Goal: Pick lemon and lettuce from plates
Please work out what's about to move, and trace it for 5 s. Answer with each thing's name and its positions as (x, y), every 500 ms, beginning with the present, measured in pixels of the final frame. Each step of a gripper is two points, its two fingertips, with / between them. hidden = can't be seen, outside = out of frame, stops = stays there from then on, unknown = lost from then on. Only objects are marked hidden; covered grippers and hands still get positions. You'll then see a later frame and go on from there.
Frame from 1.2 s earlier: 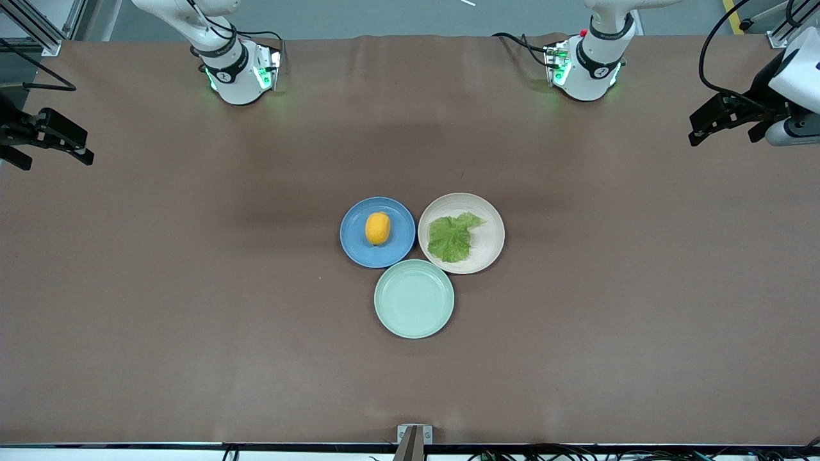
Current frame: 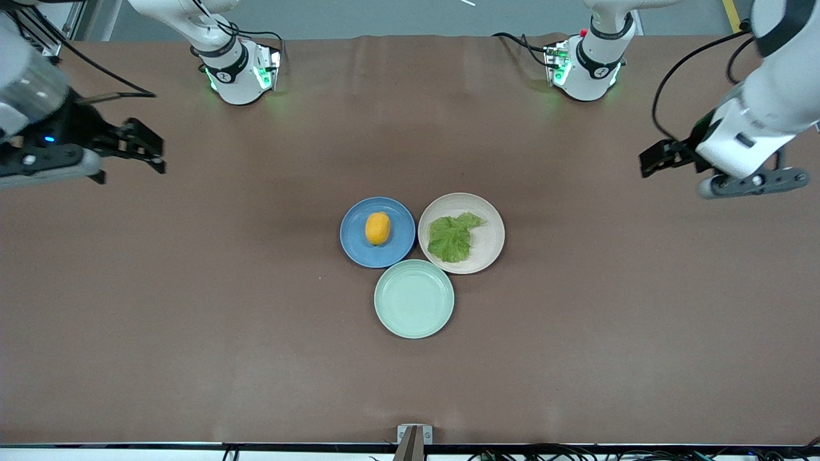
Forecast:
yellow lemon: (377, 228) (377, 228) (377, 228) (377, 228) (377, 228) (377, 228) (335, 228) (287, 228) (238, 237) (187, 247) (156, 252)
green lettuce leaf: (452, 237) (452, 237) (452, 237) (452, 237) (452, 237) (452, 237) (498, 250) (550, 264) (570, 266) (586, 267) (597, 268)
robot's left gripper: (643, 175)/(692, 170) (549, 223)/(585, 204) (476, 251)/(498, 226) (462, 239)/(475, 218) (462, 245)/(473, 224) (464, 241)/(470, 230) (478, 250)/(479, 249) (562, 270)/(563, 269) (611, 268)/(611, 267) (610, 272)/(611, 271) (613, 278)/(618, 267)
robot's right gripper: (109, 179)/(164, 169) (214, 182)/(263, 171) (317, 197)/(357, 192) (352, 220)/(387, 217) (356, 229)/(389, 227) (366, 226)/(394, 225) (370, 227)/(391, 226) (288, 220)/(313, 219) (157, 240)/(181, 238) (149, 246)/(171, 244) (146, 248)/(167, 247)

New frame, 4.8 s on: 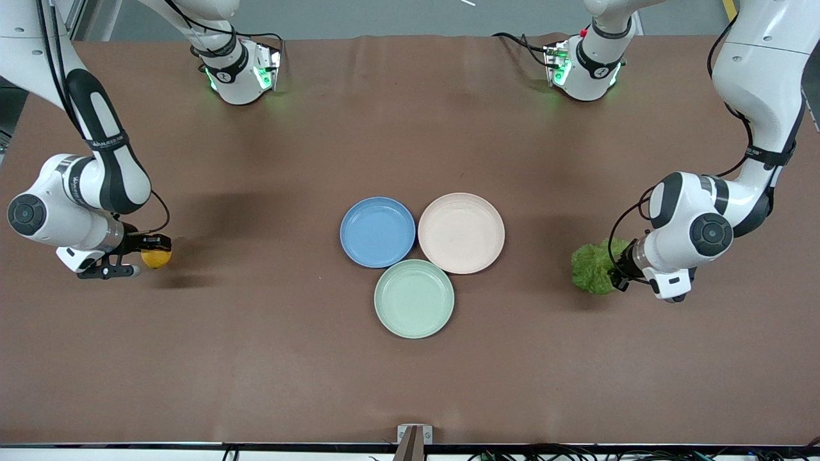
robot's left gripper: (612, 274)/(613, 270) (612, 285)/(623, 261) (651, 281)/(679, 255) (690, 257)/(731, 234) (705, 221)/(756, 206) (712, 188)/(764, 176) (706, 169)/(758, 159) (706, 168)/(758, 158) stops
robot's right gripper: (146, 249)/(167, 247) (144, 248)/(167, 247) (112, 241)/(147, 239) (92, 202)/(136, 199) (80, 178)/(129, 175) (92, 173)/(143, 172) (61, 172)/(114, 172) (57, 171)/(110, 172) stops

